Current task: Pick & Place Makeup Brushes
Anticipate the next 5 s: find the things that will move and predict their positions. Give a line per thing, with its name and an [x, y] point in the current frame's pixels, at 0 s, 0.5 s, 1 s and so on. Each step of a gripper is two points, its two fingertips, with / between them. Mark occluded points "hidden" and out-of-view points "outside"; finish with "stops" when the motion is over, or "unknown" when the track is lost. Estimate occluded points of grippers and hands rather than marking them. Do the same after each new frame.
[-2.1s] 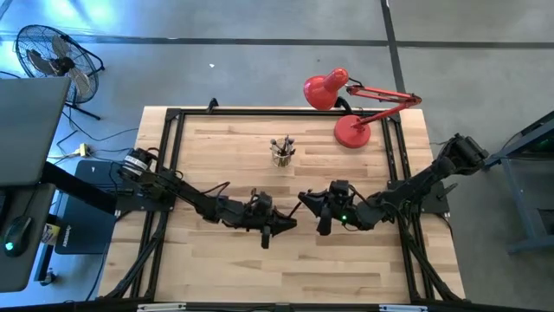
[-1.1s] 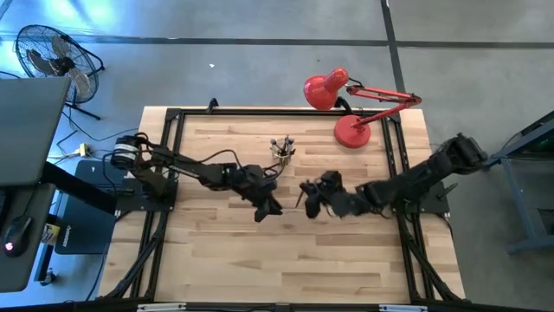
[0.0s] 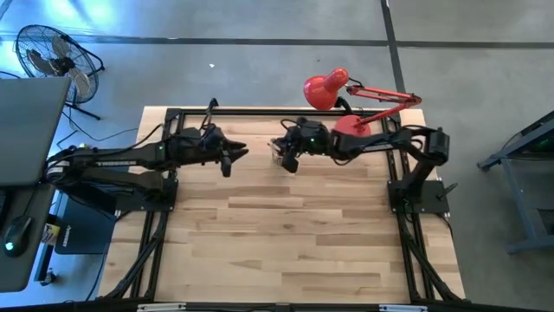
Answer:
robot's left gripper: [247, 146]/[249, 150] [246, 147]/[248, 152] [246, 147]/[248, 152] [248, 155]/[249, 161] [243, 169]/[243, 176] [230, 185]/[228, 193] [219, 185]/[218, 192] stops
robot's right gripper: [276, 142]/[276, 141] [277, 145]/[279, 140] [290, 133]/[294, 125] [297, 142]/[298, 139] [304, 169]/[304, 169] [306, 178]/[306, 178] [306, 183]/[306, 183] [315, 190]/[315, 190] [335, 198]/[335, 198] [342, 188]/[342, 188] [348, 185]/[348, 185]

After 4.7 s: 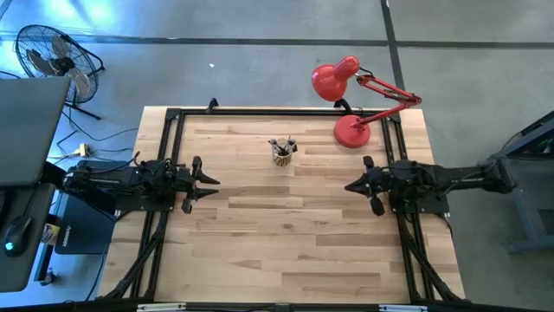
robot's right gripper: [344, 189]/[344, 189] [349, 185]/[349, 185] [350, 179]/[350, 179] [352, 175]/[352, 175] [352, 171]/[352, 171] [352, 180]/[352, 180] stops

